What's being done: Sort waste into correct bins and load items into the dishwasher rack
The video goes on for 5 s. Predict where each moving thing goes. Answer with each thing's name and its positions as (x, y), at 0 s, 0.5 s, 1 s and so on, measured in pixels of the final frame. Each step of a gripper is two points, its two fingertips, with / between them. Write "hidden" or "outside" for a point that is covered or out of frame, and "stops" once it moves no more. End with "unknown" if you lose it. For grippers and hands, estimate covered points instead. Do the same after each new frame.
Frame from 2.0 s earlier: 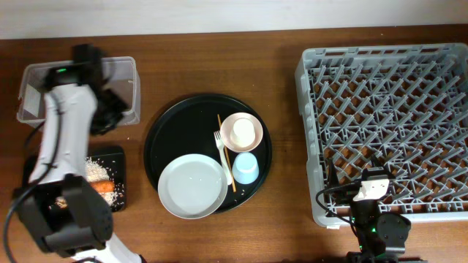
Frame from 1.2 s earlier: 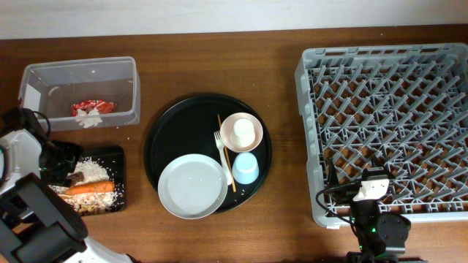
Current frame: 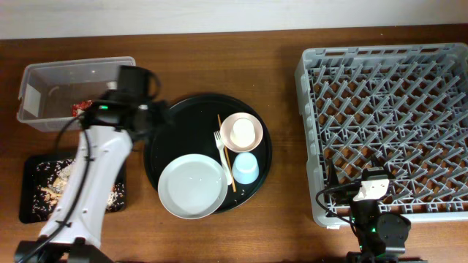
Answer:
light blue cup: (246, 168) (246, 168) (246, 168) (246, 168) (246, 168) (246, 168) (246, 168) (246, 168) (249, 167) (269, 146) (342, 138)
robot's left gripper: (129, 134)/(164, 118) (85, 153)/(116, 128) (80, 158)/(108, 129) stops
robot's right gripper: (332, 160)/(371, 156) (332, 160)/(371, 156) (299, 183)/(318, 167) (307, 196)/(314, 172) (322, 141)/(355, 140) (244, 155)/(279, 141) (231, 161)/(265, 152) (233, 168)/(261, 161) (240, 168)/(260, 163) (266, 124)/(287, 120) (425, 93)/(449, 106)

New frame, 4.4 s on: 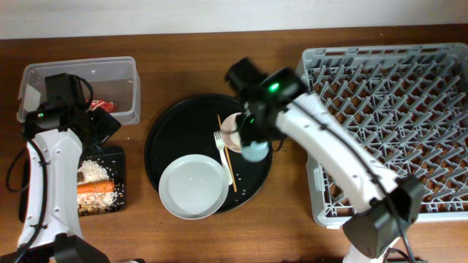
light blue cup: (254, 148) (327, 139) (400, 131) (440, 126) (432, 124) (426, 123) (423, 118) (423, 108) (391, 92) (400, 98) (399, 99)
robot's right gripper: (249, 139)/(269, 134) (392, 90)/(417, 99) (434, 102)/(467, 126) (426, 102)/(460, 127) (423, 103)/(456, 127) (406, 100)/(433, 118) (400, 110)/(418, 119) (413, 115)/(414, 115) (383, 88)/(383, 88) (402, 94)/(402, 94) (398, 92)/(399, 93)

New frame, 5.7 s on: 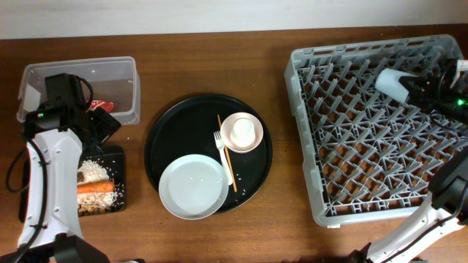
light blue cup: (394, 85) (382, 96) (398, 102) stops
white cup: (243, 131) (243, 131) (243, 131) (243, 131) (243, 131) (243, 131) (243, 131) (243, 131) (252, 123) (318, 91) (439, 108)
robot's right gripper: (399, 79)/(399, 80) (395, 87)/(395, 92) (414, 109)/(418, 115) (433, 95)/(441, 105) (269, 99)/(291, 95) (231, 121)/(255, 114) (228, 130)/(252, 123) (233, 135)/(254, 129) (238, 131)/(255, 126) (317, 72)/(339, 74) (459, 96)/outside

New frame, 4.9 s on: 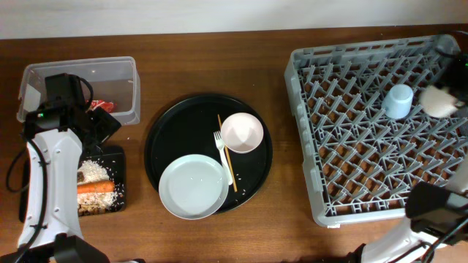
white cup: (438, 102) (439, 131) (427, 136) (423, 138) stops
pink bowl: (241, 132) (241, 132) (241, 132) (241, 132) (242, 133) (243, 133) (243, 133) (243, 132) (249, 128) (320, 101) (366, 119)
robot's right gripper: (442, 88)/(463, 101) (439, 116)/(461, 132) (431, 112)/(464, 137) (369, 94)/(404, 109) (240, 122)/(255, 116) (219, 140)/(233, 134) (221, 141)/(231, 137) (225, 141)/(228, 139) (231, 131)/(232, 131) (300, 94)/(301, 94) (354, 105)/(354, 105)

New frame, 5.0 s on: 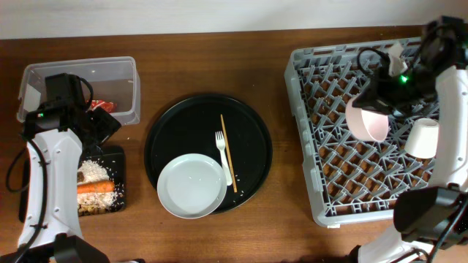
pink bowl: (366, 119) (353, 136) (351, 138) (348, 140) (345, 142) (347, 139) (360, 149) (368, 147) stops
robot's right gripper: (354, 105)/(354, 105) (355, 125)/(355, 125) (346, 131)/(346, 131) (361, 133)/(361, 134) (350, 133)/(350, 133) (351, 130)/(351, 130) (379, 130)/(382, 133) (398, 129)/(412, 139) (271, 128)/(297, 125) (216, 171)/(233, 167) (213, 178)/(227, 175)

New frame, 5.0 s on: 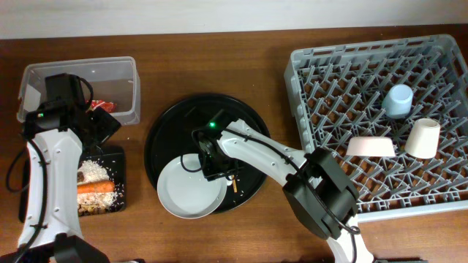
light grey plate: (192, 186) (192, 186) (192, 186) (200, 171) (209, 157) (244, 132) (317, 91) (355, 68) (342, 73) (329, 78) hidden
robot's right gripper: (213, 178)/(227, 175) (219, 183)/(232, 180) (219, 184)/(228, 182) (220, 183)/(224, 182) (234, 175)/(234, 175) (282, 114)/(282, 115) (381, 85)/(381, 85) (397, 76)/(397, 76) (380, 73)/(381, 74) (353, 79)/(370, 80) (304, 70)/(334, 75)

